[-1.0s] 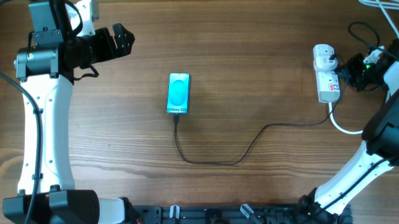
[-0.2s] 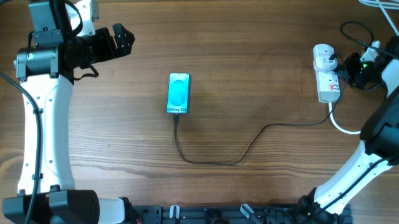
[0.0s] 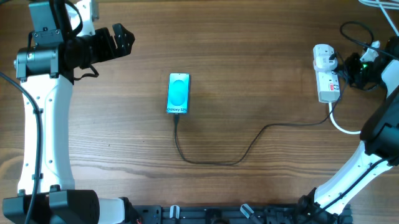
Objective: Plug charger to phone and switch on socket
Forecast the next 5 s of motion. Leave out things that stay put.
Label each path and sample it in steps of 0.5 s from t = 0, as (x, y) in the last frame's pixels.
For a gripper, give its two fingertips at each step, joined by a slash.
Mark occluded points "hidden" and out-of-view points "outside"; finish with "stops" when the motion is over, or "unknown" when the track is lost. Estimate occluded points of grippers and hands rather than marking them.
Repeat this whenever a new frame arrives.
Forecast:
robot's left gripper: (104, 46)/(133, 38) (104, 46)/(133, 38) (104, 46)/(133, 38) (103, 46)/(133, 38) (103, 46)/(133, 38) (103, 46)/(133, 38) (103, 46)/(133, 38) (103, 46)/(133, 38) (101, 49)/(131, 41) (105, 90)/(141, 97) (114, 115)/(148, 123)
robot's right gripper: (334, 70)/(334, 70) (333, 72)/(333, 72) (380, 59)/(380, 60) (351, 61)/(385, 56) (343, 83)/(388, 77) (295, 97)/(336, 89) (280, 118)/(315, 111) stops

